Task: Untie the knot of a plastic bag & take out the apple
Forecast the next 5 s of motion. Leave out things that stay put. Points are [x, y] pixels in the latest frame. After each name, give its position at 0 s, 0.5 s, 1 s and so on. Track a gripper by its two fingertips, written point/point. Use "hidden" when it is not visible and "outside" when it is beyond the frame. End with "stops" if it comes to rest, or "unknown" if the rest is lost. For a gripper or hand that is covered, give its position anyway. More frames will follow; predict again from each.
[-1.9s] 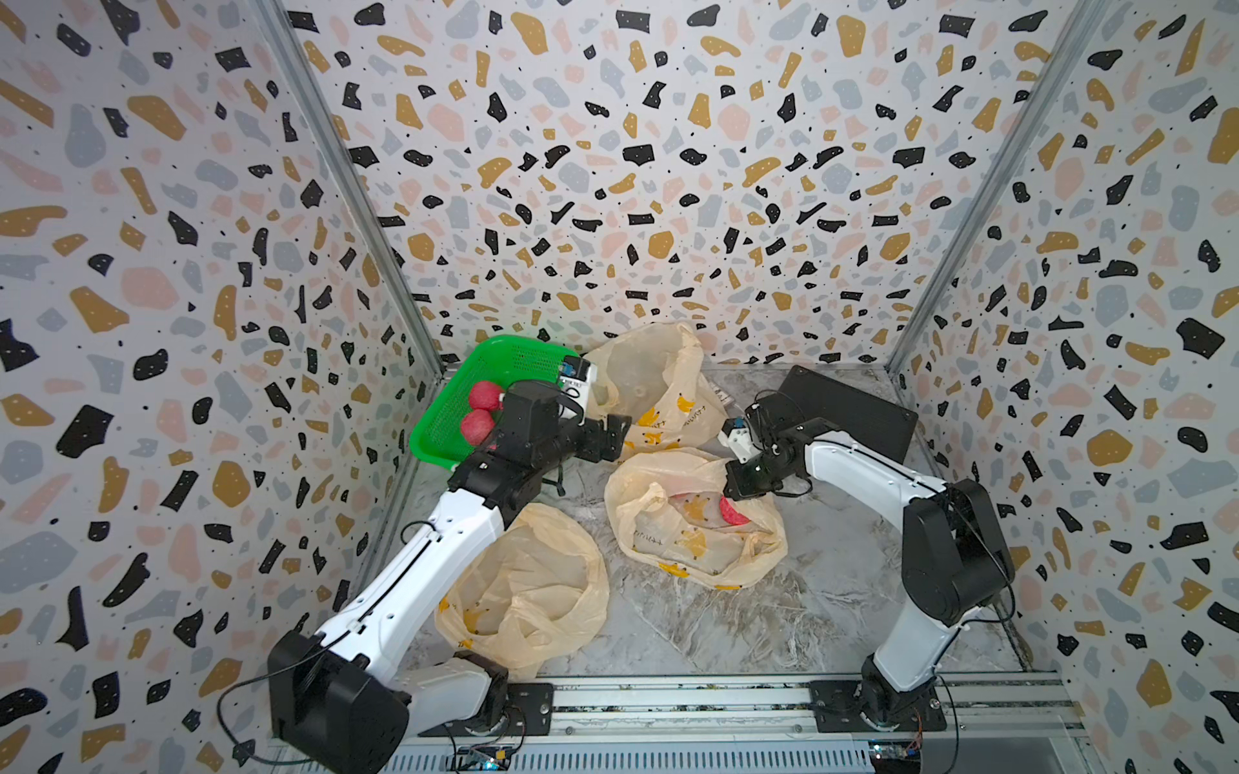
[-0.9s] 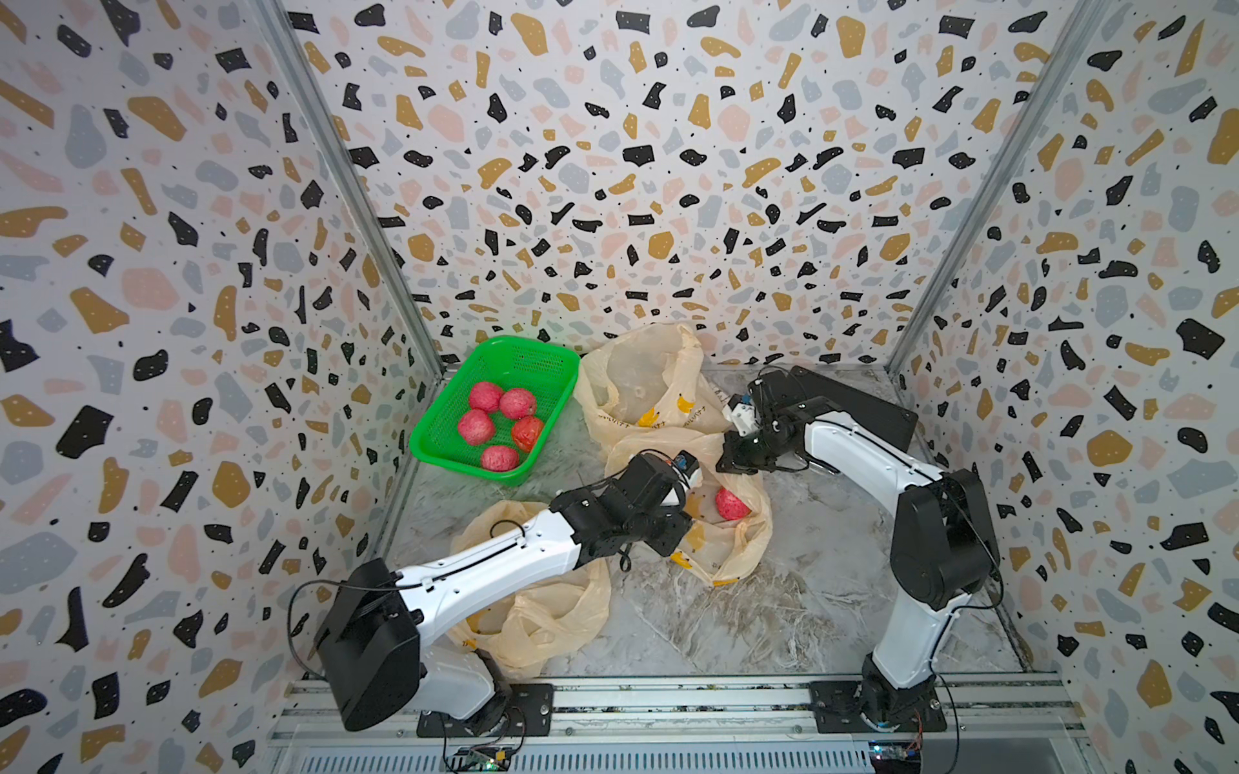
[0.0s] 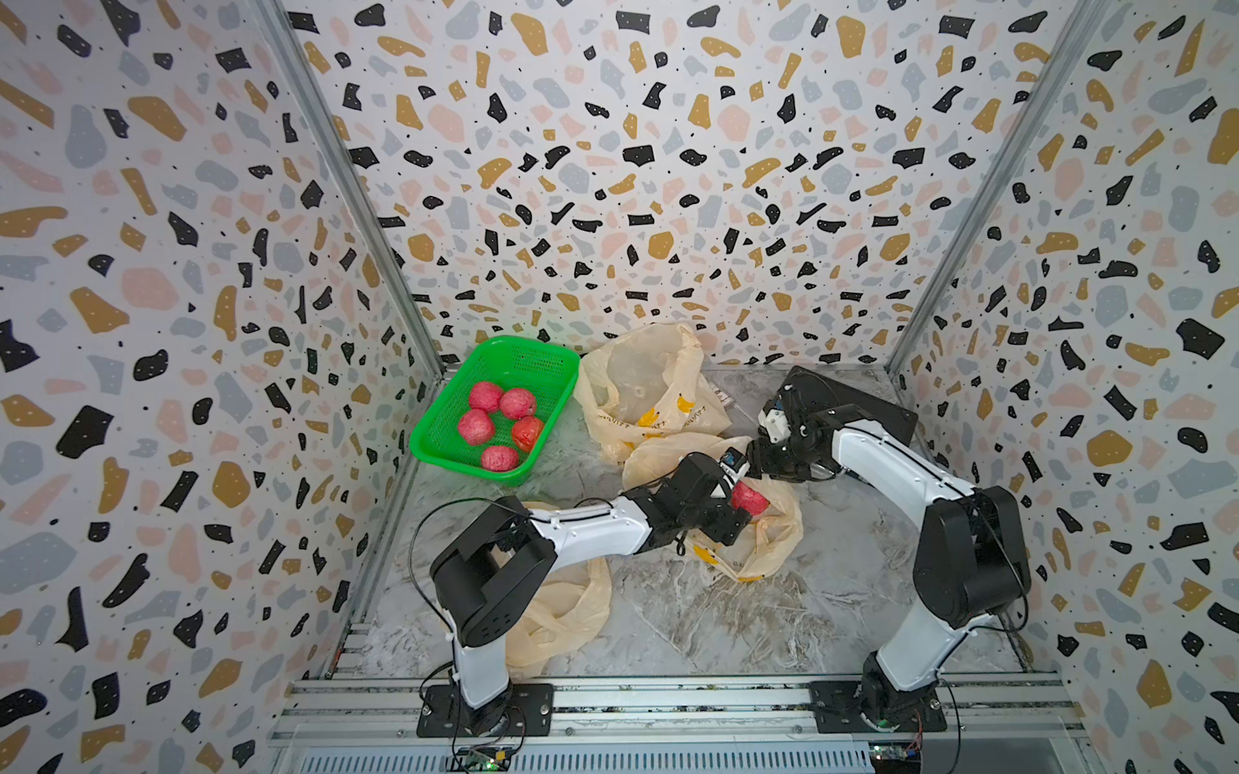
red apple: [749, 497] [759, 495] [755, 491] [748, 491] [745, 495] [745, 499] [734, 491] [616, 442] [516, 415] [508, 423] [503, 428]
robot's left gripper: [719, 494]/[750, 519] [722, 493]/[753, 516] [727, 494]/[758, 517] [730, 485]/[762, 509] [732, 485]/[758, 501] [735, 488]/[757, 502] [733, 497]/[752, 513] [588, 399]/[613, 401] [490, 420]/[515, 412] [478, 423]/[521, 411] [558, 400]/[605, 406]
robot's right gripper: [744, 471]/[769, 474] [775, 481]/[784, 483] [772, 476]/[772, 476] [764, 489]/[764, 489] [762, 491]/[762, 492] [763, 492]/[763, 492] [762, 493]/[763, 493] [765, 492]/[765, 492] [766, 495]/[766, 495] [763, 496]/[765, 497] [740, 487]/[771, 488]

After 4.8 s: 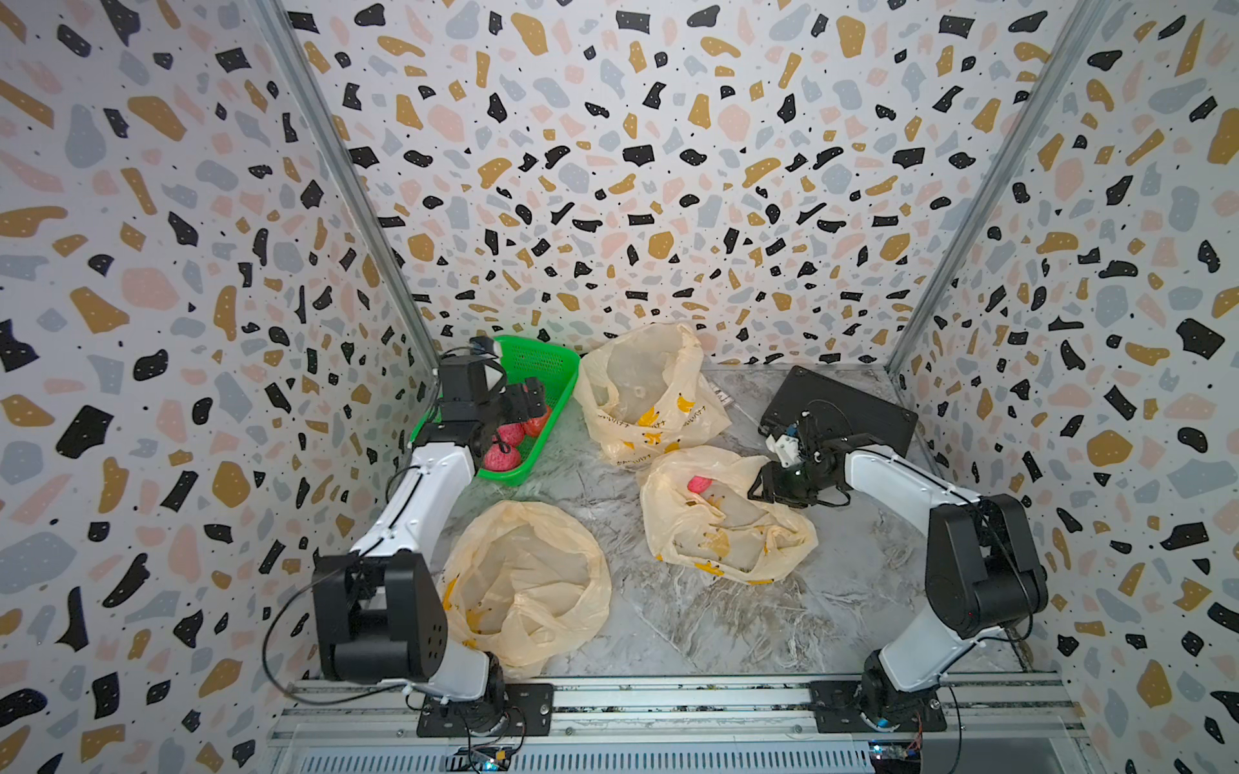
cream plastic bag with yellow print: [726, 515] [723, 512] [721, 509] [718, 506] [713, 506] [704, 533] [697, 542] [692, 542] [691, 542] [697, 536] [706, 521]
red apple: [699, 484] [696, 483] [693, 482] [692, 481] [694, 475] [711, 509] [718, 519] [716, 517] [716, 515] [716, 506] [721, 493]
robot's left gripper: [499, 394]/[546, 388] [624, 435]/[667, 456] [673, 488]/[709, 512] [665, 484]/[705, 505] [662, 477]/[702, 497] [643, 502]/[680, 525] [647, 501]/[684, 525] [654, 484]/[693, 507] [663, 473]/[702, 496] [664, 476]/[702, 499] [675, 496]/[710, 525]
robot's right gripper: [749, 496]/[767, 499] [736, 461]/[776, 453] [707, 470]/[740, 453] [709, 458]/[718, 454] [714, 459]/[714, 459] [747, 507]/[747, 507] [728, 509]/[758, 496] [705, 507]/[734, 481] [706, 493]/[737, 464] [718, 488]/[737, 474] [724, 475]/[724, 475]

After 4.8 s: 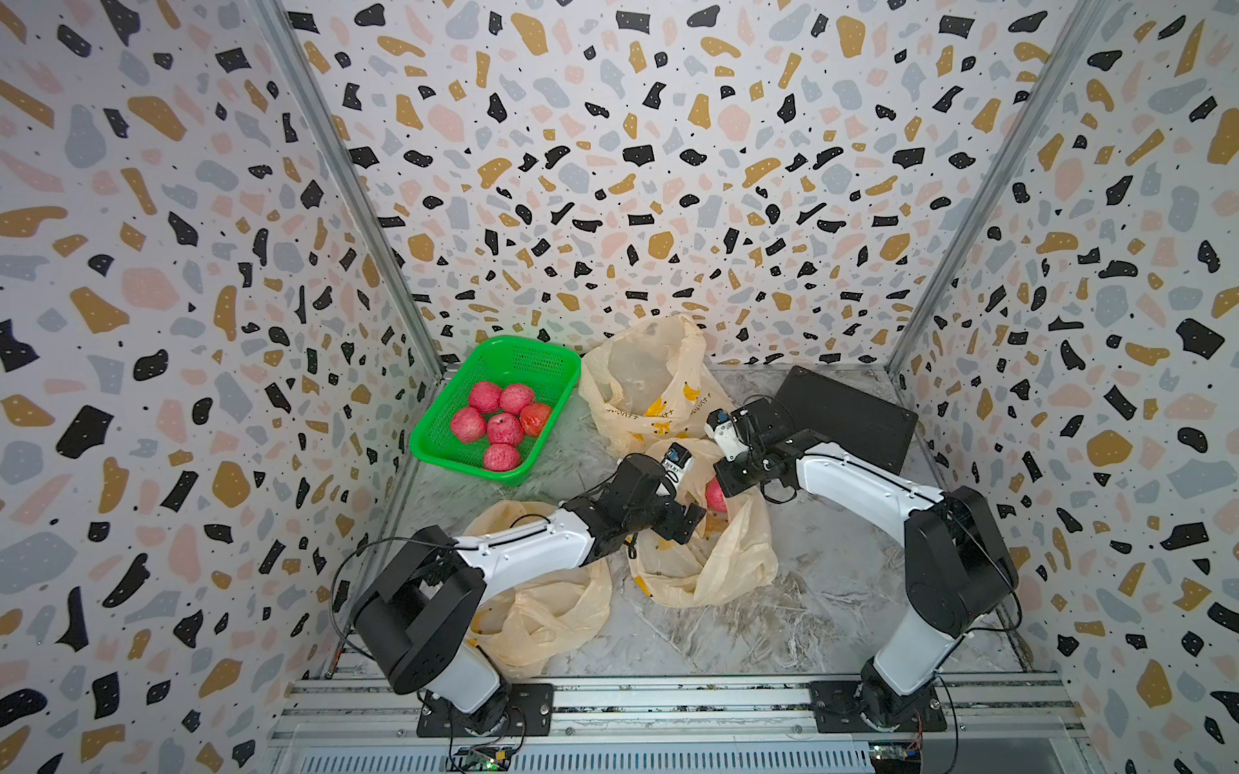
red apple: [718, 495] [725, 488] [727, 497] [728, 510] [720, 530] [716, 517] [720, 517] [722, 519] hidden [705, 524] [704, 519]
robot's left gripper: [667, 488]/[704, 514] [680, 499]/[715, 529] [693, 490]/[728, 520] [691, 484]/[724, 511] [700, 523]/[722, 549] [633, 530]/[660, 544] [634, 525]/[662, 534] [644, 515]/[672, 530] [674, 536]/[700, 559] [679, 561]/[703, 588] [674, 567]/[698, 593]
robot's right gripper: [720, 476]/[721, 476] [733, 474]/[734, 474] [757, 501]/[757, 501] [748, 522]/[749, 522] [747, 529]/[747, 529] [766, 519]/[766, 519] [766, 511]/[781, 517] [753, 485]/[793, 483] [708, 523]/[739, 508] [706, 532]/[727, 520] [720, 500]/[720, 500]

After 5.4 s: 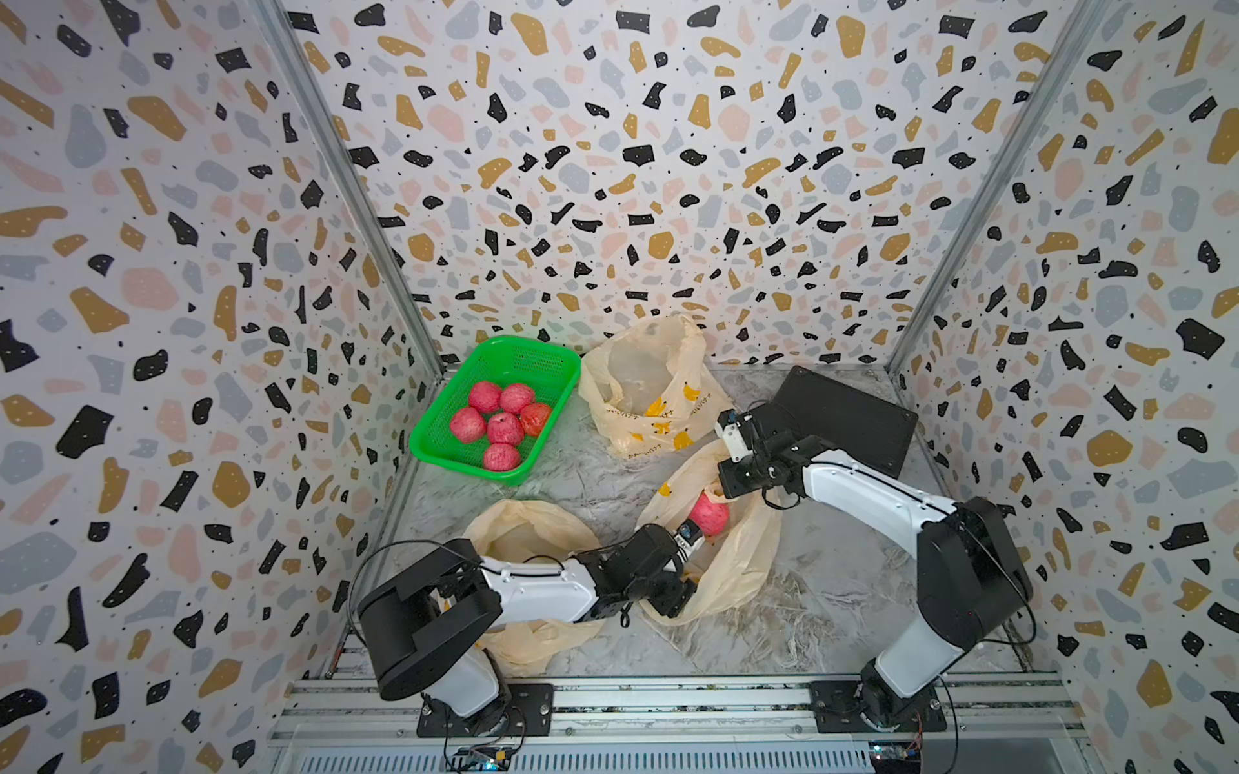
red apple: [710, 513] [709, 516] [710, 519] [710, 519] [701, 506] [678, 475] [654, 443] [598, 428] [541, 412] [519, 424] [521, 439]
robot's left gripper: [672, 563]/[696, 590] [669, 546]/[702, 580] [675, 511]/[715, 542] [687, 507]/[721, 536] [691, 503]/[717, 526] [674, 485]/[701, 507] [640, 438]/[668, 448] [519, 403]/[553, 399] [497, 414]/[528, 409] [505, 429]/[535, 424] [510, 443]/[543, 438]
robot's right gripper: [727, 476]/[727, 476] [732, 492]/[732, 492] [727, 502]/[727, 502] [725, 502]/[725, 502] [726, 502]/[726, 502] [724, 500]/[724, 500] [720, 505]/[731, 503] [699, 483]/[736, 475] stops

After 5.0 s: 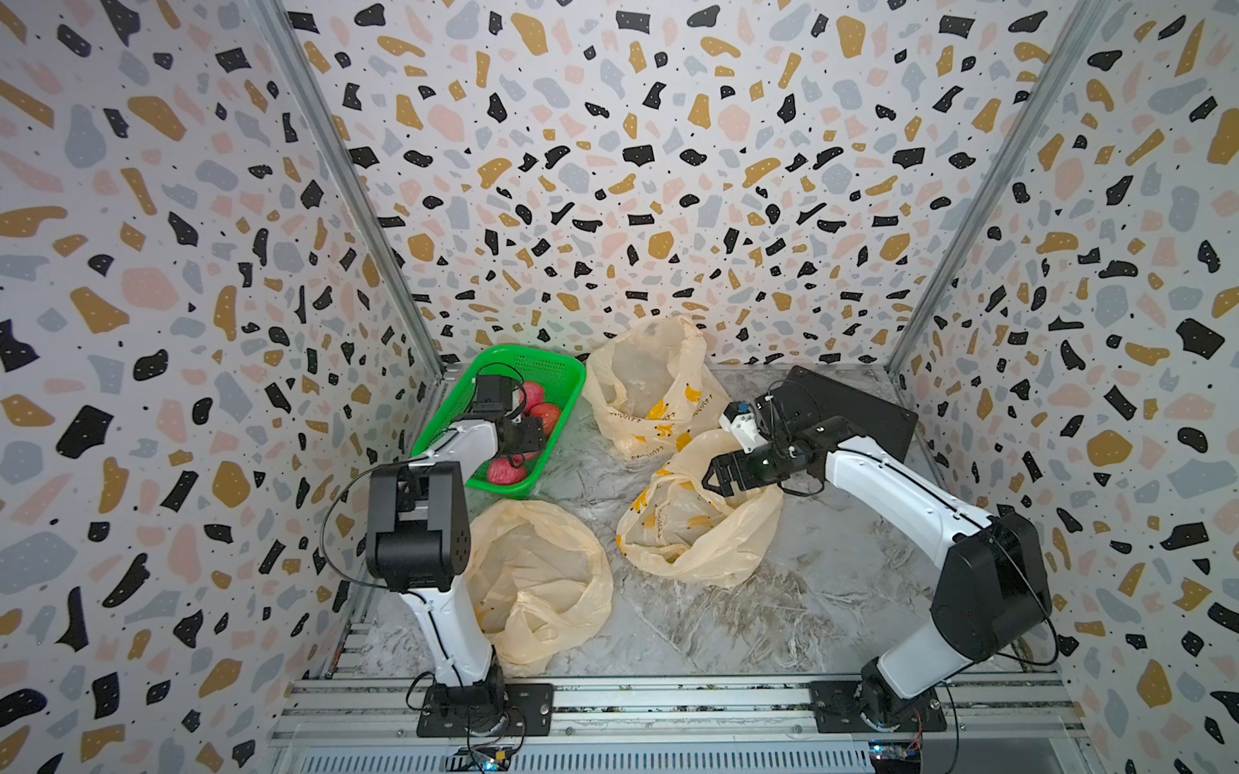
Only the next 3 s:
robot's left gripper: [510, 443]/[543, 438] [499, 439]/[544, 433] [477, 394]/[529, 391] [457, 391]/[517, 387] [475, 501]/[527, 494] [471, 479]/[520, 469] [473, 474]/[522, 466]
robot's right gripper: [704, 484]/[741, 474] [705, 480]/[742, 469] [721, 453]/[761, 445] [769, 431]/[814, 430] [803, 458]/[849, 468] [834, 480]/[882, 490] [825, 482]/[871, 487]

